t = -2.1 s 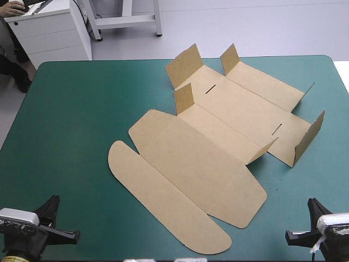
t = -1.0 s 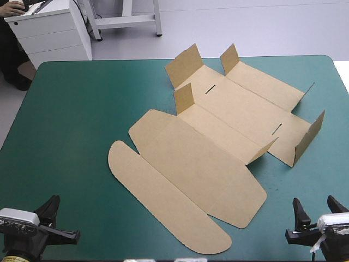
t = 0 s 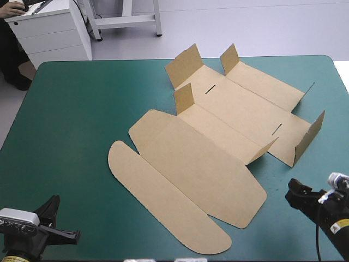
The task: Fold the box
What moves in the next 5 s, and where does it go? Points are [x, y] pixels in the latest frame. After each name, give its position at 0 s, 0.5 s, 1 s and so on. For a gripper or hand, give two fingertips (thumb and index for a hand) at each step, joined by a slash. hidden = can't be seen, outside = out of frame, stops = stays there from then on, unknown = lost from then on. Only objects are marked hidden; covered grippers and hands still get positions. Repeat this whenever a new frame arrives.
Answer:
brown cardboard box: [213, 146] [213, 146] [213, 147] [214, 155] [215, 164] [202, 168] [180, 173] [173, 175] stops
left gripper: [54, 195]/[58, 196] [54, 195]/[58, 196] [54, 195]/[58, 196] [54, 195]/[58, 196] [54, 195]/[58, 196] [54, 195]/[58, 196] [54, 195]/[58, 196] [54, 195]/[58, 196] [54, 195]/[58, 196] [49, 195]/[63, 197] [40, 184]/[67, 188]
right gripper: [292, 180]/[323, 191] [273, 160]/[296, 169] [255, 141]/[271, 147] [251, 132]/[260, 134] [247, 122]/[249, 120] [224, 117]/[224, 113] [188, 117]/[188, 115] [173, 120]/[174, 111] [183, 101]/[193, 91] [212, 102]/[234, 95] [245, 135]/[274, 128]

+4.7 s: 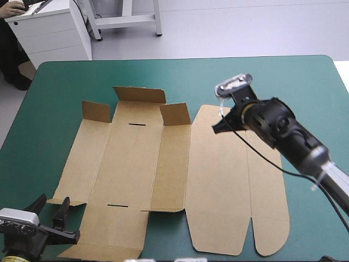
brown cardboard box: [173, 176] [173, 176] [173, 176] [173, 176] [173, 176] [173, 176] [182, 174] [195, 171] [199, 171] [201, 171] [184, 172]
left gripper: [44, 194]/[68, 198] [36, 176]/[66, 181] [33, 160]/[67, 165] [51, 161]/[70, 155] [61, 176]/[72, 163] [71, 182]/[79, 173] [87, 179]/[92, 173] [105, 172]/[108, 168] [109, 175]/[111, 172] [110, 181]/[112, 178] [92, 172]/[95, 169]
right gripper: [226, 117]/[252, 110] [260, 149]/[290, 142] [287, 176]/[321, 169] [282, 187]/[315, 178] [282, 202]/[296, 196] [280, 211]/[284, 207] [278, 213]/[281, 209] stops

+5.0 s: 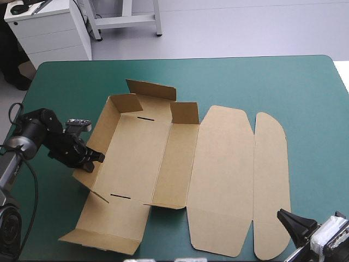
brown cardboard box: [182, 172] [178, 176] [185, 175] [192, 174] [194, 180] [191, 183] stops
left gripper: [90, 171]/[93, 168] [96, 139]/[100, 140] [118, 108]/[122, 108] [140, 88]/[144, 86] [160, 112]/[162, 109] [160, 118]/[161, 116] stops
right gripper: [278, 213]/[281, 209] [278, 213]/[281, 209] [278, 213]/[281, 209] [278, 213]/[281, 209] [278, 213]/[281, 209] [277, 214]/[285, 208] [277, 207]/[305, 196] [292, 158]/[326, 154] [288, 98]/[322, 97] [274, 74]/[304, 73] [270, 87]/[298, 88]

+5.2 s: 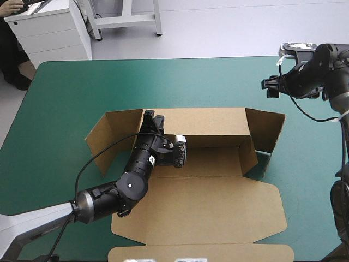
brown cardboard box: [191, 183] [191, 183] [191, 183] [190, 184] [190, 184] [190, 184] [189, 184] [186, 184] [190, 183] [195, 179] [195, 176]
left gripper: [160, 118]/[161, 116] [160, 118]/[161, 116] [160, 118]/[161, 116] [160, 118]/[161, 116] [160, 118]/[161, 116] [160, 118]/[161, 116] [160, 118]/[161, 116] [158, 119]/[159, 115] [158, 131]/[160, 112] [166, 139]/[167, 119] [172, 142]/[172, 123]
right gripper: [269, 96]/[296, 96] [271, 115]/[296, 114] [270, 134]/[272, 131] [254, 154]/[254, 150] [242, 160]/[241, 156] [232, 155]/[253, 146] [227, 147]/[251, 139] [238, 140]/[243, 139] [238, 136]/[242, 134] [235, 118]/[240, 116] [232, 108]/[236, 106]

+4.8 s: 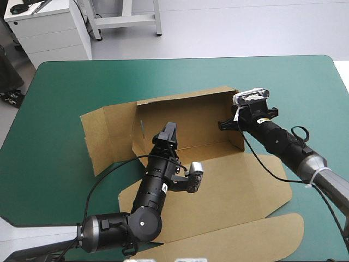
brown cardboard box: [195, 176] [195, 176] [195, 176] [195, 176] [194, 176] [197, 176] [201, 177] [201, 184] [202, 187] stops
left gripper: [171, 142]/[172, 123] [172, 143]/[171, 124] [145, 124]/[149, 112] [73, 99]/[82, 95] [35, 114]/[39, 111] [41, 127]/[44, 124] stops
right gripper: [232, 109]/[236, 107] [231, 108]/[236, 106] [231, 107]/[236, 105] [231, 107]/[236, 105] [230, 107]/[235, 105] [234, 105]/[238, 103] [240, 108]/[244, 107] [240, 124]/[244, 123] [236, 131]/[251, 130] [231, 118]/[254, 117] [236, 114]/[261, 113]
human hand: outside outside [11, 1]/[17, 3] outside outside outside [19, 2]/[27, 5] stops

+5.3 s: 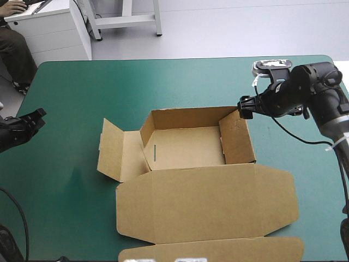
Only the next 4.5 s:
brown cardboard box: [202, 187] [202, 187] [202, 187] [203, 187] [203, 173] [178, 157] [170, 148] [183, 146] [192, 145] [192, 146]
left gripper: [42, 125]/[45, 122] [41, 125]/[44, 122] [40, 124]/[43, 121] [40, 124]/[43, 121] [40, 125]/[43, 122] [53, 125]/[54, 122] [76, 118]/[76, 114] [107, 103]/[107, 98] [124, 97]/[123, 91] [125, 100]/[124, 93]
right gripper: [243, 117]/[268, 116] [238, 137]/[261, 136] [231, 145]/[254, 142] [241, 145]/[245, 144] [245, 123]/[249, 121] [237, 109]/[241, 108] [233, 101]/[237, 99] [235, 97]/[239, 95] stops

